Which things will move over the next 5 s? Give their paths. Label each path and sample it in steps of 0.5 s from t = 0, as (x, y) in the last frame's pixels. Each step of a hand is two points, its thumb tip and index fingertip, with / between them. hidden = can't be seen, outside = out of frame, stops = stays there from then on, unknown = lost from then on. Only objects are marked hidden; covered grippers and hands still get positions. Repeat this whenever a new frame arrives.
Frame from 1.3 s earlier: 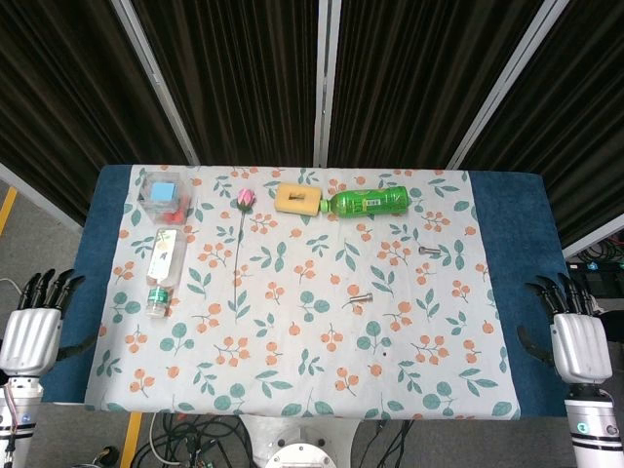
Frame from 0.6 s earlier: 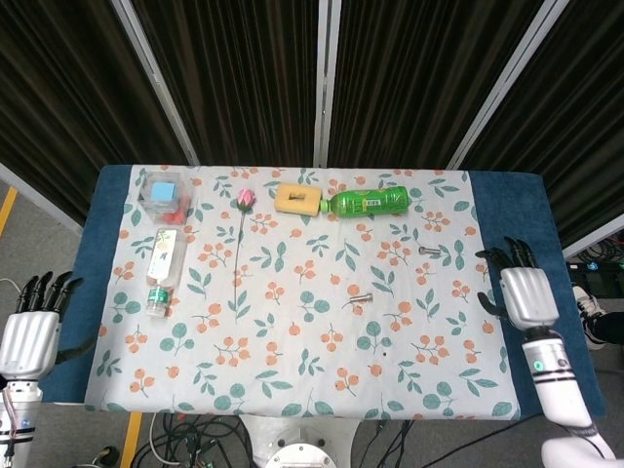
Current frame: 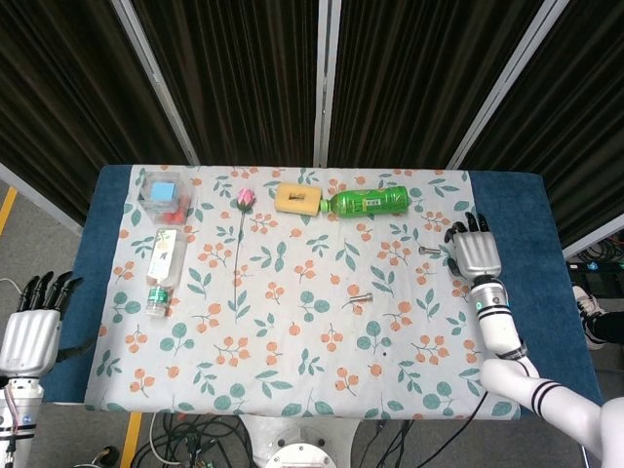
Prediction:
right robot hand: (449, 259)/(446, 241) (442, 257)/(439, 244) (436, 255)/(434, 246) (436, 253)/(434, 245) (434, 250)/(431, 241) (427, 248)/(423, 240) (423, 248)/(420, 239) (424, 248)/(420, 238) (425, 250)/(415, 233) (391, 280)/(377, 258) (361, 301)/(347, 287)

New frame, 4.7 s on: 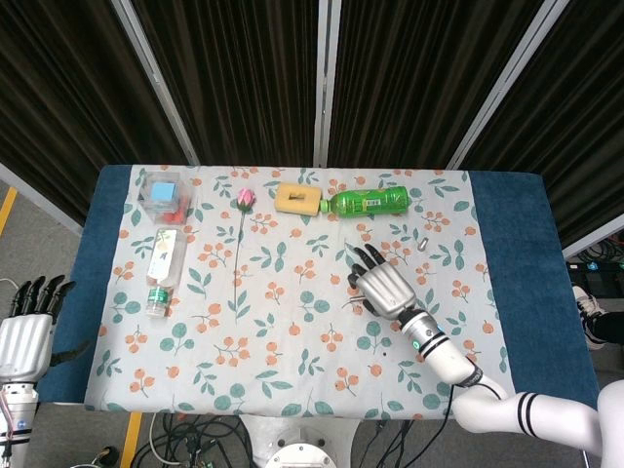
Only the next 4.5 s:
right robot hand: (365, 301)/(353, 287) (357, 301)/(342, 287) (358, 302)/(345, 292) (356, 302)/(350, 296) (365, 296)/(360, 291) (370, 292)/(365, 287) (371, 292)/(366, 287) (370, 292)/(365, 287) (371, 292)/(365, 284) (376, 288)/(369, 271)

